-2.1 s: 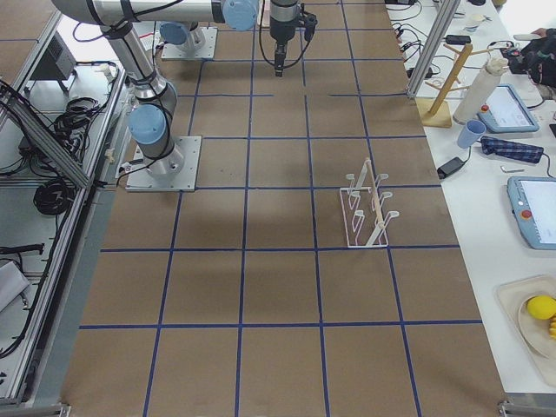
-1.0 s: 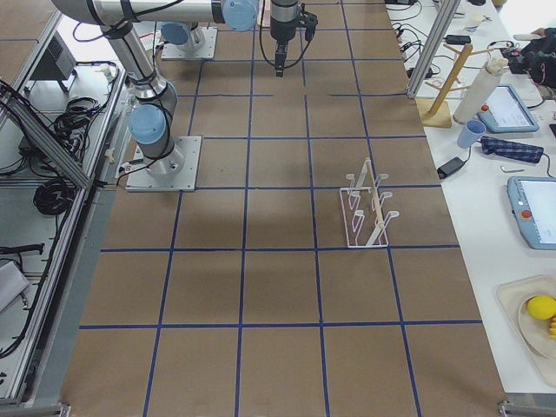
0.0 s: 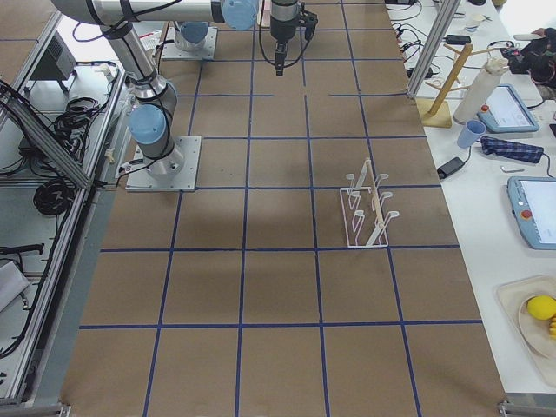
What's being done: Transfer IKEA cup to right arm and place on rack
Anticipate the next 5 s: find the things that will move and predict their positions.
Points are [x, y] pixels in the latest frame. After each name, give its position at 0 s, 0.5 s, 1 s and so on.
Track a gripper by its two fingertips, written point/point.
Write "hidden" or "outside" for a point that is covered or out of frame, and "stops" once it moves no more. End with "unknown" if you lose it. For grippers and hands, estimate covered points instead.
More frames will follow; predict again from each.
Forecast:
robot's left gripper: outside outside outside/[269, 2] [279, 1]/[270, 5] [278, 5]/[270, 9] [277, 7]/[269, 12] [276, 9]/[270, 12] [273, 11]/[273, 11] [273, 8]/[273, 8] [273, 5]/[272, 5] [280, 16]/[280, 16]
robot's right gripper: [283, 58]/[279, 76] [284, 58]/[280, 76] [283, 57]/[280, 75] [280, 52]/[277, 70] [280, 52]/[276, 69] [279, 50]/[275, 68] [278, 50]/[274, 68] [278, 50]/[274, 68] [275, 49]/[271, 67] [274, 49]/[270, 68] [277, 31]/[274, 55]

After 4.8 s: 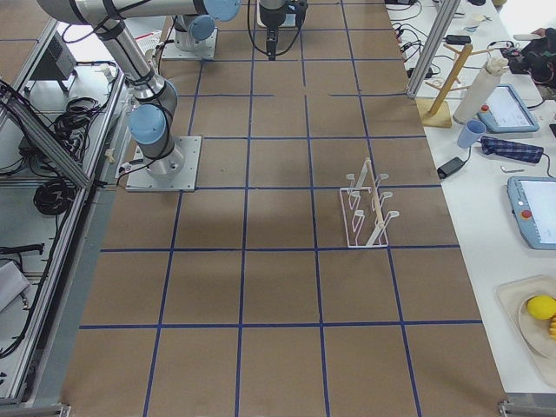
robot's left gripper: [276, 10]/[276, 10] [287, 21]/[287, 21] [295, 12]/[295, 12] outside outside outside outside outside outside outside outside
robot's right gripper: [275, 39]/[272, 60] [283, 12]/[278, 39] outside/[287, 22] outside/[295, 22] outside/[297, 13] outside outside outside outside outside outside

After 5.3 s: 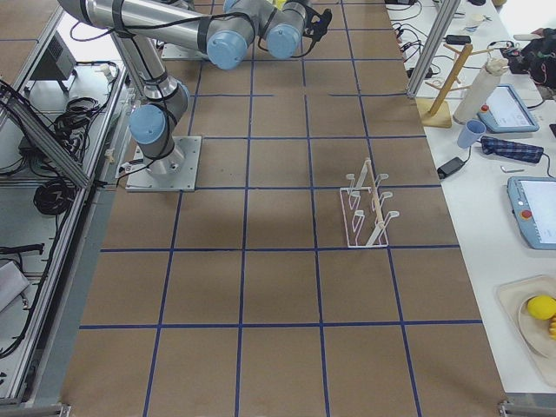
pale pink cup: hidden hidden hidden hidden [320, 123] [343, 149] [349, 161] [354, 171] [354, 172] [352, 177] [351, 181]
robot's right gripper: outside [312, 14]/[304, 33] [293, 55]/[288, 74] [295, 84]/[293, 101] [323, 115]/[322, 130] [341, 136]/[341, 151] [349, 152]/[348, 167] [353, 160]/[352, 175] [353, 161]/[351, 175] [351, 165]/[349, 180] [350, 169]/[348, 183]

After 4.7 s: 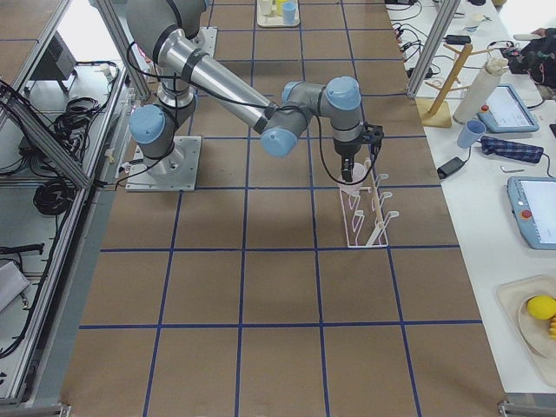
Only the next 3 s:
robot's right gripper: [351, 167]/[349, 182] [349, 170]/[347, 184] [348, 171]/[346, 187] [343, 156]/[341, 178] [319, 122]/[315, 144] [300, 86]/[298, 105] [293, 69]/[292, 87]

